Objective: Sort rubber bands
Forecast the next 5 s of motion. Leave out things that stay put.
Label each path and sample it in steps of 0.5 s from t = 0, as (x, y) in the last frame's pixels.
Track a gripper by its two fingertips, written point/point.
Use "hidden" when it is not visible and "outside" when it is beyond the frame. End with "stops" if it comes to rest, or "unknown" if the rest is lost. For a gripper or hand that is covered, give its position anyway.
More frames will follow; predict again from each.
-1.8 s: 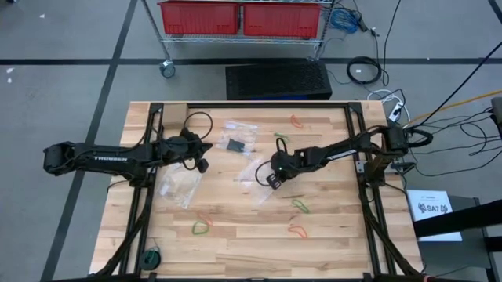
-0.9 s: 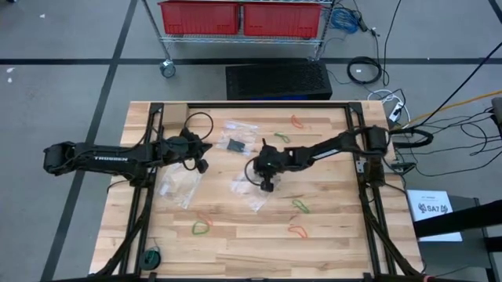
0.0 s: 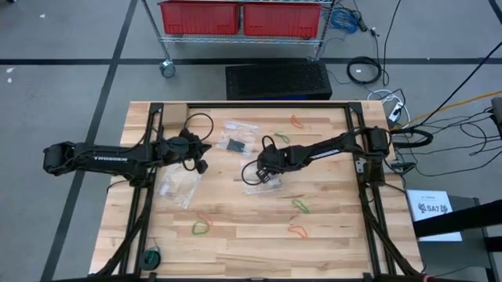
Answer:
robot's left gripper: (211, 146)/(211, 146) (211, 146)/(211, 146) (212, 149)/(212, 149) (219, 152)/(219, 152) (228, 151)/(228, 153) (230, 157)/(230, 164) (234, 162)/(234, 170) (240, 164)/(240, 171) (239, 169)/(239, 170) stops
robot's right gripper: (273, 168)/(273, 168) (268, 165)/(269, 164) (260, 198)/(261, 192) (262, 198)/(262, 192) (258, 192)/(258, 192) (257, 173)/(257, 173) (251, 169)/(251, 169) (251, 170)/(251, 170) (252, 170)/(252, 170) (243, 170)/(244, 165) (239, 173)/(241, 168)

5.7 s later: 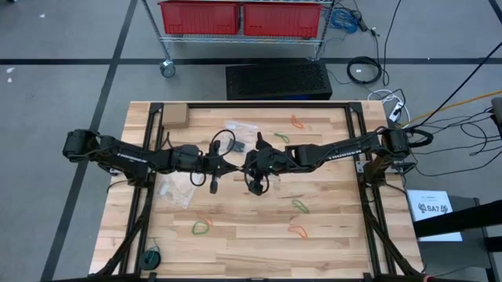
clear plastic zip bag: (259, 174) (258, 174) (254, 173) (251, 172) stops
robot's left gripper: (239, 169)/(239, 169) (239, 169)/(239, 169) (237, 166)/(237, 166) (235, 164)/(235, 164) (234, 162)/(234, 162) (234, 161)/(234, 161) (234, 162)/(234, 162) (234, 160)/(234, 160) (234, 161)/(234, 161) (233, 161)/(233, 161) (232, 166)/(232, 166)
robot's right gripper: (241, 169)/(241, 169) (246, 173)/(246, 173) (251, 175)/(251, 175) (255, 179)/(255, 179) (259, 183)/(259, 183) (264, 186)/(264, 186) (268, 186)/(268, 186) (277, 187)/(277, 187) (294, 185)/(294, 185) (278, 185)/(278, 185) (249, 168)/(249, 168)

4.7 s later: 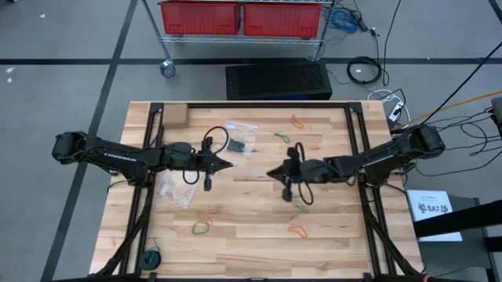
robot's right gripper: (267, 173)/(267, 173) (244, 171)/(244, 171) (244, 165)/(244, 165) (244, 159)/(244, 159) (245, 168)/(245, 168) (241, 167)/(241, 167) (235, 173)/(235, 173) (233, 171)/(236, 162) (232, 167)/(233, 165) (234, 167)/(234, 167) (233, 171)/(233, 171)

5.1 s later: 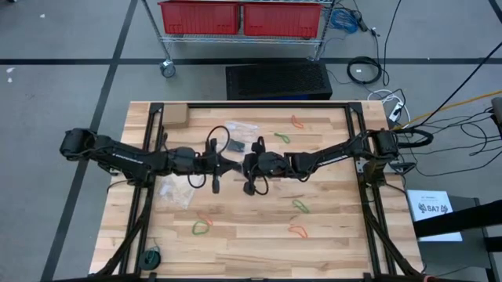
robot's right gripper: (233, 169)/(233, 169) (231, 171)/(232, 168) (228, 173)/(232, 161) (236, 178)/(240, 165) (250, 177)/(254, 163) (273, 162)/(279, 149) (285, 149)/(293, 140) (291, 136)/(299, 128) (285, 142)/(292, 133) (282, 144)/(288, 138) (283, 140)/(284, 139)

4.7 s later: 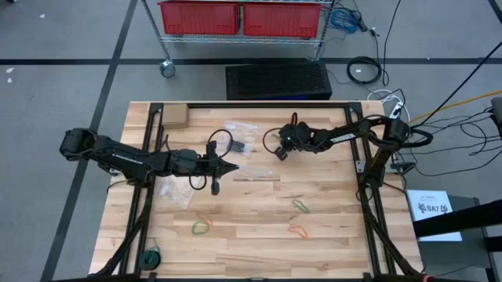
orange rubber band: (289, 128) (287, 127) (284, 122) (292, 120) (293, 122) (283, 131) (265, 147) (253, 159) (251, 161) stops
robot's right gripper: (284, 141)/(285, 140) (279, 143)/(282, 140) (290, 128)/(298, 121) (293, 128)/(300, 122) (295, 128)/(295, 128) (276, 141)/(276, 141) (257, 159)/(257, 159) (255, 168)/(255, 168) (253, 170)/(253, 170) (252, 161)/(252, 161) (249, 164)/(249, 164)

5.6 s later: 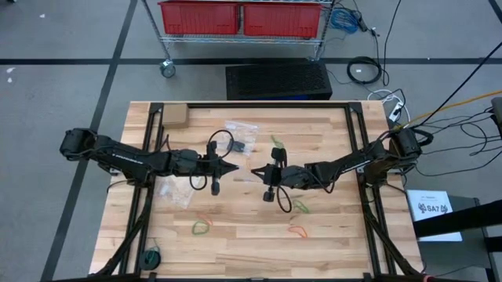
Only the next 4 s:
orange rubber band: (249, 166) (249, 173) (248, 170) (244, 169) (243, 170) stops
robot's right gripper: (252, 171)/(252, 171) (252, 178)/(252, 178) (254, 170)/(254, 170) (248, 169)/(248, 169) (247, 172)/(247, 172) (242, 168)/(242, 168) (243, 175)/(243, 175) (238, 174)/(239, 173) (237, 175)/(240, 171)

